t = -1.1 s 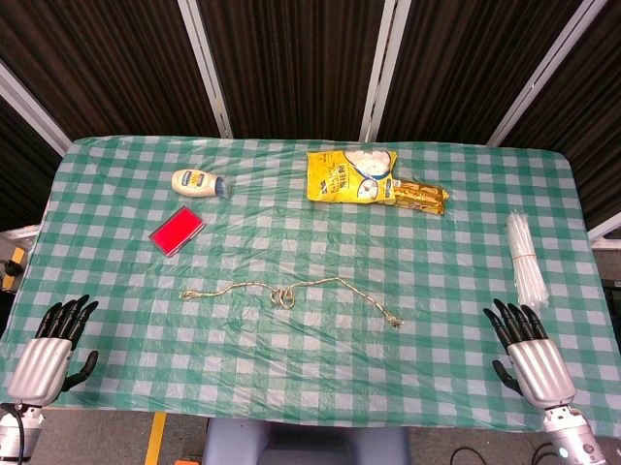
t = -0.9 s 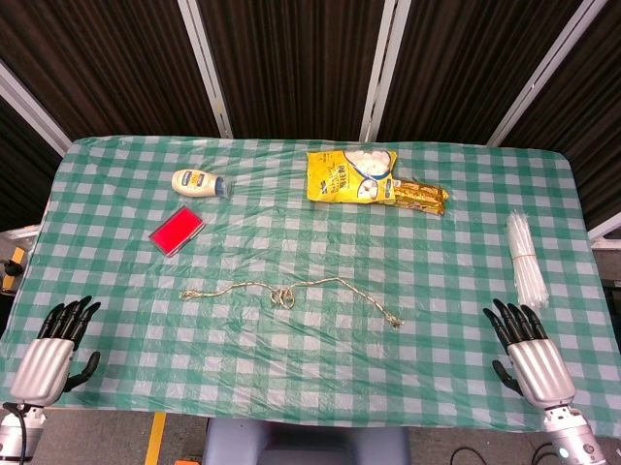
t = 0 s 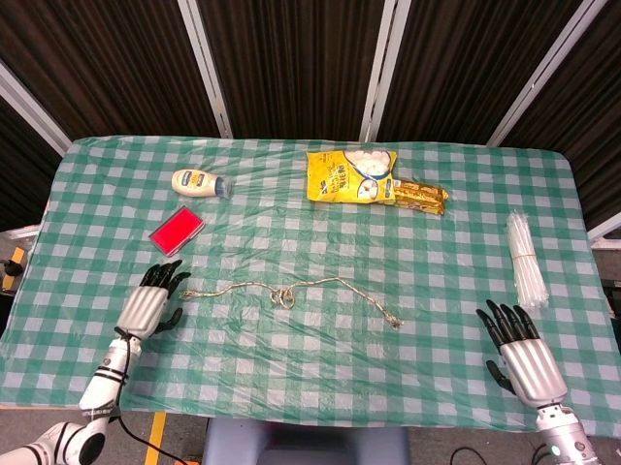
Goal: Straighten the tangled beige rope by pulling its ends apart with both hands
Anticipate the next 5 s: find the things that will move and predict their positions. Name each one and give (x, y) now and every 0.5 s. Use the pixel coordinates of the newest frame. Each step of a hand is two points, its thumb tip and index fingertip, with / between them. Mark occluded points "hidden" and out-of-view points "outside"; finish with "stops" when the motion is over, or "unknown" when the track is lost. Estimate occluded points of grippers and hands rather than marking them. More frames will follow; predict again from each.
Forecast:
left robot hand: (180, 309)/(189, 274) (192, 301)/(199, 283) (198, 298)/(202, 291) (198, 299)/(201, 292) (195, 299)/(197, 293) (189, 303)/(191, 298) (185, 303)/(187, 299) (184, 303)/(186, 298) (184, 303)/(186, 298) (183, 302)/(185, 297) (167, 294)/(169, 289)
right robot hand: (489, 361)/(477, 310) (490, 360)/(477, 310) (490, 360)/(478, 309) (490, 360)/(478, 309) (478, 360)/(464, 310) (418, 337)/(407, 313) (389, 324)/(382, 309) (388, 321)/(382, 310) (388, 321)/(384, 313) (391, 319)/(388, 313) (417, 309)/(415, 303)

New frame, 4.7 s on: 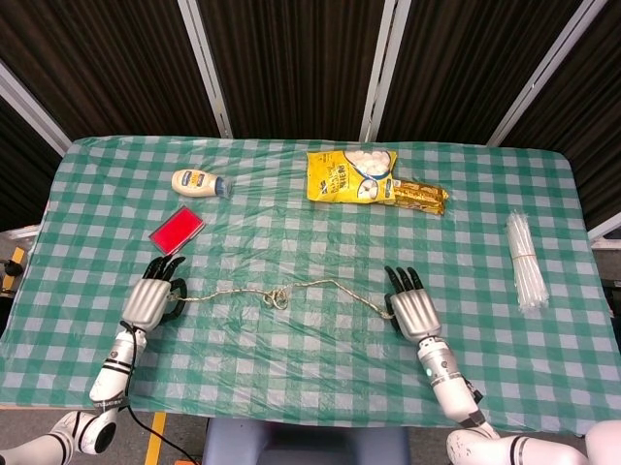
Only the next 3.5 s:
beige rope: (281, 295) (287, 297) (302, 297) (311, 298) (313, 299) (311, 300) stops
left robot hand: (181, 301)/(183, 295) (157, 290)/(159, 285) (141, 288)/(142, 283) (134, 289)/(135, 284) (137, 292)/(138, 287) (139, 297)/(140, 279) (131, 307)/(129, 263) (100, 340)/(96, 289)
right robot hand: (393, 318)/(390, 312) (434, 303)/(432, 296) (472, 302)/(471, 296) (492, 304)/(492, 298) (491, 309)/(491, 303) (489, 313)/(487, 294) (494, 319)/(490, 273) (496, 350)/(491, 297)

